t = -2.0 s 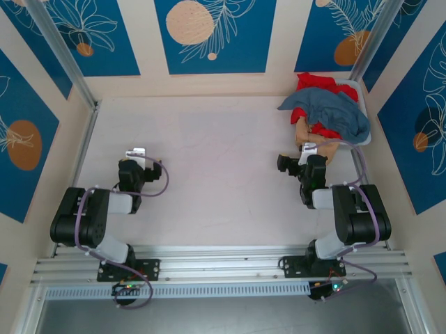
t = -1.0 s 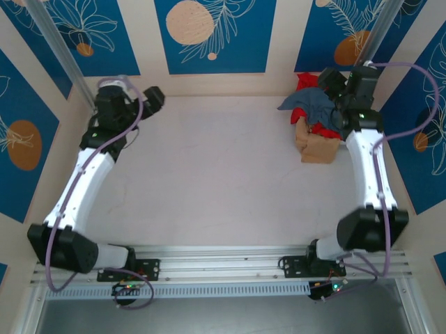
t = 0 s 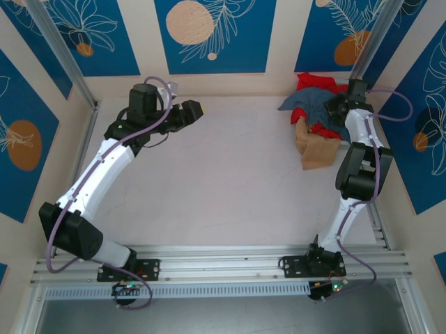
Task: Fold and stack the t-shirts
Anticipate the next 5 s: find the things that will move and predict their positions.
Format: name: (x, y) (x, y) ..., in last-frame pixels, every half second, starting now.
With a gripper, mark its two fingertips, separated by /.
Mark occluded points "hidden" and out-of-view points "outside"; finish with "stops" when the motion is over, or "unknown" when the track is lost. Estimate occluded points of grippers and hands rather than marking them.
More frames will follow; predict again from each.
blue-gray t-shirt: (328, 112) (326, 106) (277, 125) (217, 151) (191, 161) (190, 161) (178, 172) (169, 177) (175, 177) (194, 178) (204, 179)
robot's left gripper: (193, 118)/(204, 111) (194, 121)/(202, 116) (181, 119)/(192, 113) (150, 127)/(164, 119) (171, 179)/(184, 170) (210, 197)/(219, 191) (168, 203)/(168, 203) (153, 205)/(153, 205) (151, 205)/(151, 204) (153, 205)/(153, 205) (142, 189)/(142, 189)
robot's right gripper: (328, 106)/(333, 115) (329, 99)/(329, 100) (307, 35)/(308, 35) (193, 92)/(200, 95) (230, 135)/(240, 141) (251, 140)/(260, 146) (251, 148)/(260, 153) (211, 179)/(220, 182) (229, 168)/(229, 168) (258, 161)/(258, 161) (274, 161)/(274, 161)

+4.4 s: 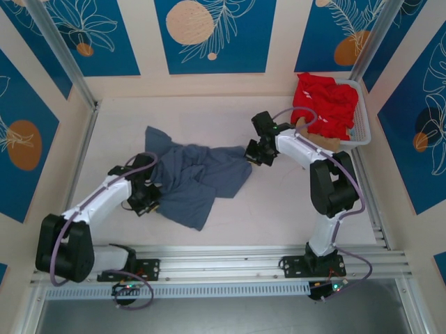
blue-gray t-shirt: (192, 177) (202, 179) (203, 179) (194, 174) (193, 175) (193, 175) (193, 175) (195, 175) (199, 160) (194, 138) (193, 137)
robot's left gripper: (154, 208)/(154, 208) (144, 190)/(144, 190) (136, 182)/(136, 182) (124, 175)/(133, 170) (124, 202)/(135, 196) (114, 212)/(129, 202) (117, 216)/(130, 207) (132, 210)/(132, 210) (122, 151)/(122, 151) (81, 93)/(81, 93) (79, 58)/(79, 58)
robot's right gripper: (252, 161)/(252, 161) (273, 158)/(273, 158) (264, 164)/(264, 164) (263, 161)/(272, 166) (269, 193)/(278, 197) (265, 192)/(270, 194) (271, 192)/(272, 192) (273, 190)/(273, 190) (271, 140)/(271, 141) (292, 102)/(292, 102) (296, 94)/(296, 94)

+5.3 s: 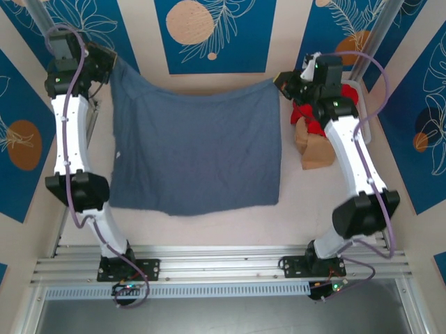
blue-gray t-shirt: (195, 146) (196, 88) (202, 106) (206, 151) (208, 175) (207, 174) (204, 162) (200, 145) (198, 159) (199, 165) (201, 160)
robot's left gripper: (115, 56)/(115, 56) (79, 8)/(79, 8) (147, 183)/(147, 183) (156, 216)/(156, 216) (156, 217)/(156, 217) (156, 219)/(156, 219) (159, 189)/(159, 189) (149, 172)/(149, 172) (147, 228)/(147, 228) (137, 231)/(137, 231) (134, 204)/(134, 204)
robot's right gripper: (276, 79)/(276, 79) (310, 31)/(310, 31) (284, 154)/(284, 154) (288, 184)/(288, 184) (296, 195)/(296, 195) (295, 215)/(295, 215) (276, 186)/(276, 186) (272, 164)/(272, 164) (285, 207)/(285, 207) (290, 213)/(290, 213) (289, 213)/(289, 213)

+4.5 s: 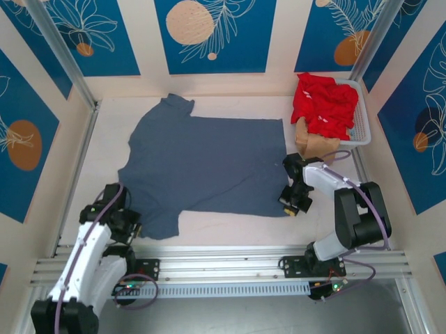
blue-gray t-shirt: (199, 166) (201, 160) (203, 154) (203, 150) stops
robot's left gripper: (138, 232)/(138, 232) (134, 210)/(134, 210) (136, 165)/(136, 165) (139, 147)/(139, 147) (142, 142)/(142, 142) (142, 142)/(142, 142) (132, 145)/(149, 137) (119, 192)/(129, 180) (125, 183)/(127, 181) (122, 174)/(122, 174) (122, 175)/(122, 175)
robot's right gripper: (290, 213)/(290, 213) (289, 213)/(289, 213) (287, 202)/(287, 202) (285, 179)/(285, 179) (285, 167)/(285, 167) (286, 164)/(286, 164) (280, 156)/(290, 163) (281, 185)/(290, 193) (278, 181)/(283, 187) (276, 182)/(284, 188) (278, 187)/(281, 190)

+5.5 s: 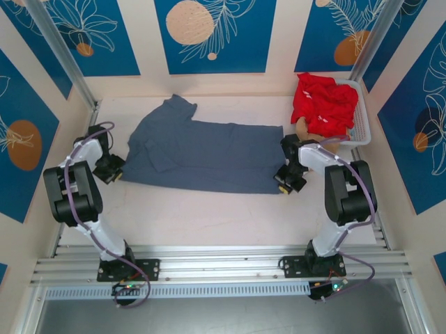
blue-gray t-shirt: (201, 152) (202, 169) (203, 172) (203, 173) (203, 173) (203, 172) (203, 172) (203, 172) (203, 172) (191, 181) (187, 183)
robot's left gripper: (117, 178)/(117, 178) (117, 203)/(117, 203) (112, 206)/(123, 194) (151, 197)/(161, 187) (162, 194)/(162, 193) (174, 172)/(174, 172) (176, 168)/(189, 167) (155, 174)/(164, 170) (145, 187)/(151, 182) (128, 202)/(133, 197) (124, 167)/(133, 158)
robot's right gripper: (285, 191)/(285, 191) (292, 205)/(292, 205) (288, 201)/(296, 207) (253, 175)/(262, 180) (250, 171)/(259, 176) (253, 168)/(260, 173) (254, 168)/(261, 173) (256, 172)/(263, 176) (264, 191)/(270, 195) (251, 202)/(257, 204) (251, 178)/(261, 182)

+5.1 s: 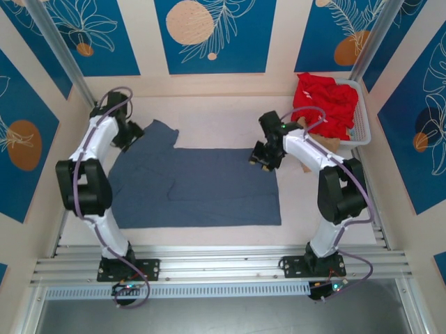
blue-gray t-shirt: (187, 183) (187, 183) (187, 183) (187, 183) (187, 183) (187, 183) (187, 183) (187, 183) (188, 186) (189, 193) (189, 197)
robot's left gripper: (129, 148)/(139, 139) (144, 124)/(152, 117) (152, 126)/(156, 117) (155, 124)/(157, 117) (158, 125)/(158, 125) (155, 123)/(155, 123) (154, 118)/(154, 118) (152, 121)/(152, 121) (141, 144)/(141, 144) (119, 173)/(119, 173) (115, 185)/(115, 185)
robot's right gripper: (254, 163)/(262, 167) (255, 141)/(263, 145) (255, 141)/(262, 144) (255, 145)/(262, 149) (256, 145)/(263, 149) (262, 145)/(269, 148) (268, 150)/(274, 152) (269, 149)/(269, 150) (266, 147)/(266, 147) (274, 164)/(274, 164) (274, 174)/(274, 174)

